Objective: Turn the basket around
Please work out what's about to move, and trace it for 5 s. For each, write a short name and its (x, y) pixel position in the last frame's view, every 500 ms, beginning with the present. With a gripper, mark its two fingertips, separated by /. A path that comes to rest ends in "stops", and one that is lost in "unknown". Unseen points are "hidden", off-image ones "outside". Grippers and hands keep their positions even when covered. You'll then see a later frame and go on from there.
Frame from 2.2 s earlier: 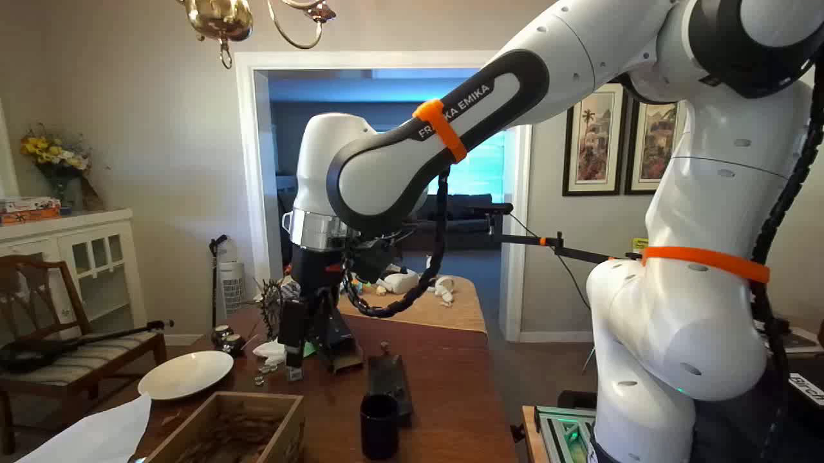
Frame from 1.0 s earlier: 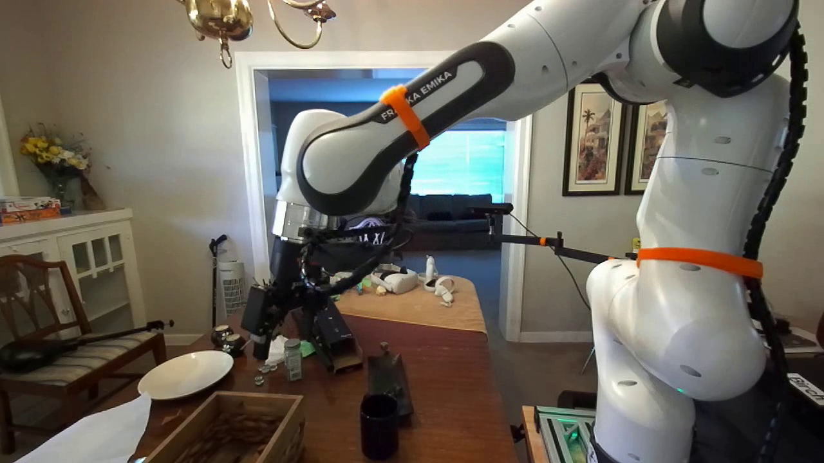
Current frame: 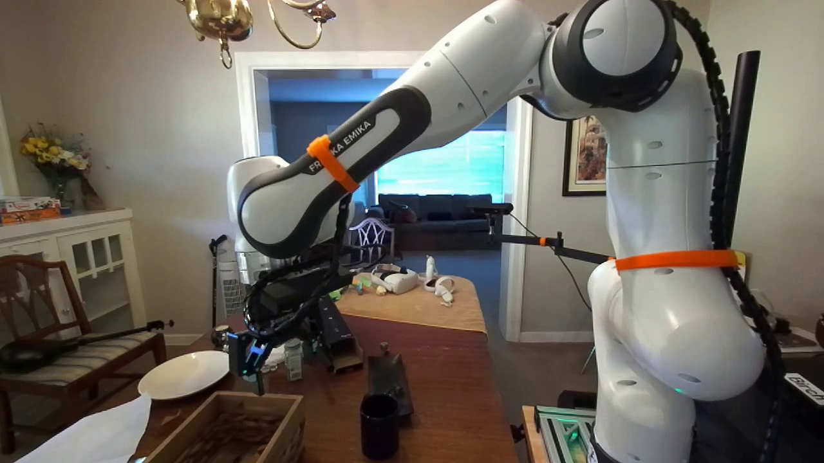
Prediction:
wooden basket: (232, 440) (232, 440) (232, 440) (232, 440) (232, 440) (232, 440) (232, 440) (232, 440) (227, 440) (219, 442) (213, 443)
gripper: (308, 364)/(263, 391) (320, 375)/(278, 407) (308, 382)/(258, 410) (288, 402)/(232, 424) (282, 418)/(225, 442) (284, 426)/(230, 454) (280, 444)/outside (281, 447)/outside (270, 456)/outside (266, 456)/(256, 460) (266, 451)/(258, 455)

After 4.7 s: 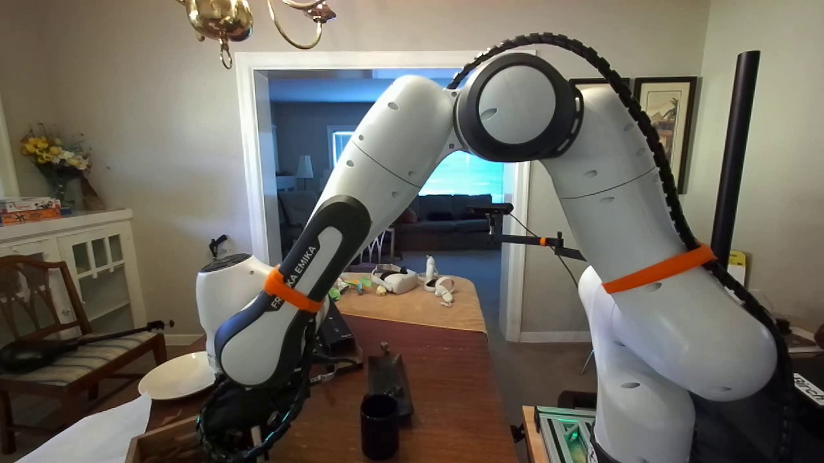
wooden basket: (216, 442) (213, 444) (213, 444) (215, 445) (220, 447) (230, 450) (242, 451) stops
gripper: (265, 455)/(257, 459) (267, 447)/(260, 452) (271, 439)/(263, 444) (271, 439)/(264, 444) (264, 439)/(257, 444) (266, 434)/(261, 440) (274, 426)/(268, 434) (283, 405)/(261, 434) (294, 405)/(257, 440) (309, 416)/(269, 457) (305, 426)/outside

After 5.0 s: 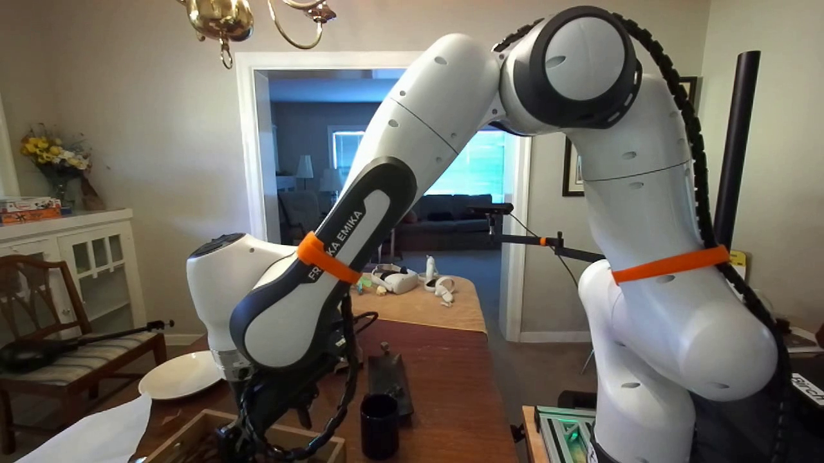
gripper: (305, 426)/outside (302, 421)/outside (301, 422)/(248, 456) (319, 444)/outside (335, 448)/outside (341, 461)/outside outside outside outside outside (321, 459)/(314, 462)

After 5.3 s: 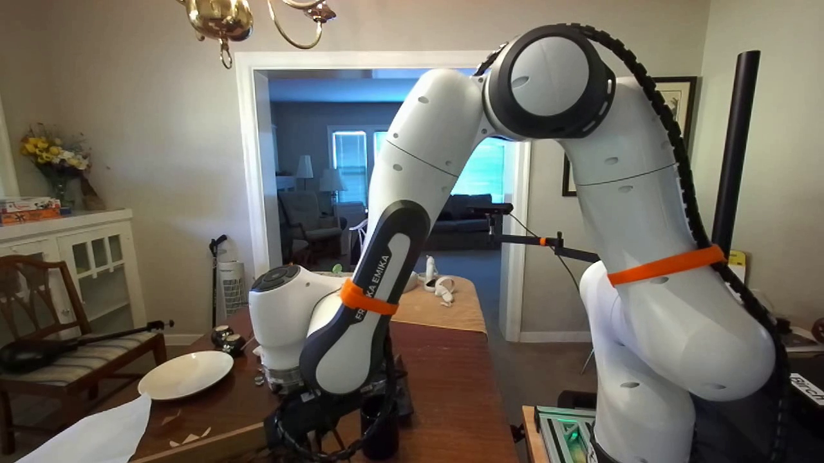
wooden basket: (236, 458) (239, 457) (239, 457) (239, 457) (239, 458) (234, 458) (227, 456) (219, 453) stops
gripper: (318, 448)/(311, 452) (316, 436)/(309, 440) (324, 423)/(293, 442) (332, 430)/(284, 453) (327, 441)/(277, 455) (323, 456)/outside (310, 462)/outside (298, 453)/(289, 458) (297, 437)/(290, 442) (303, 422)/(293, 430) (314, 407)/(278, 427)

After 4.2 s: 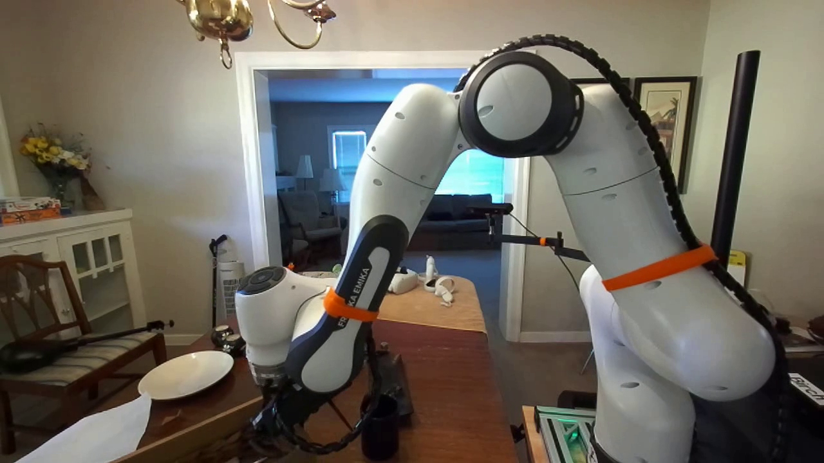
gripper: (298, 432)/(292, 436) (307, 414)/(287, 427) (322, 409)/(276, 433) (325, 432)/(274, 451) (321, 448)/(274, 461) (305, 459)/outside (297, 451)/(284, 454) (295, 438)/(283, 442) (302, 428)/(286, 434) (309, 416)/(267, 430) (292, 420)/(241, 434)

